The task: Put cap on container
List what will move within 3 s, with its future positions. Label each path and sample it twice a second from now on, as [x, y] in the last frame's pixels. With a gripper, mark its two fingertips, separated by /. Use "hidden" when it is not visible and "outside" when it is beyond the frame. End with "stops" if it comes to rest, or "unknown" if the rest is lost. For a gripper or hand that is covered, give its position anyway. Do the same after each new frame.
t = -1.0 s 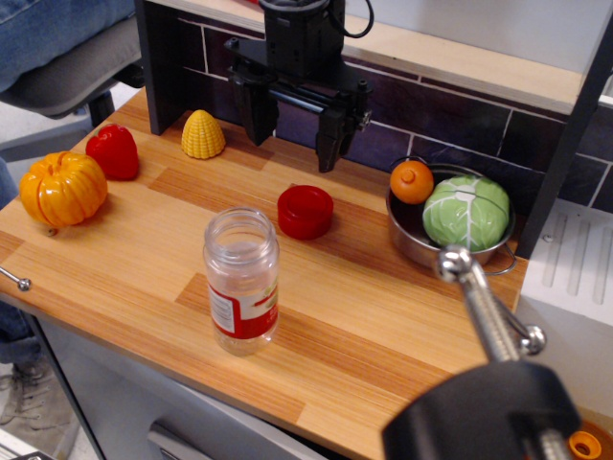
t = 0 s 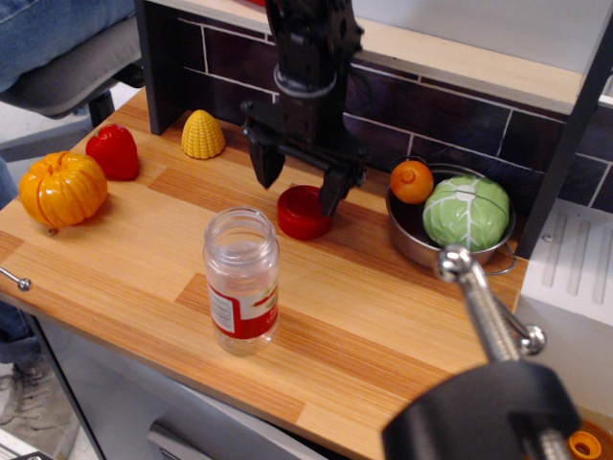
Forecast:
red cap: [306, 212] [307, 210] [316, 199] [293, 154] [256, 133] [226, 192] [216, 212]
black robot gripper: [266, 187]/[327, 214] [274, 203]/[334, 231] [284, 193]/[345, 219] [258, 147]/[327, 175] [219, 125]/[291, 157] [194, 182]/[258, 217] [185, 201]/[247, 236]

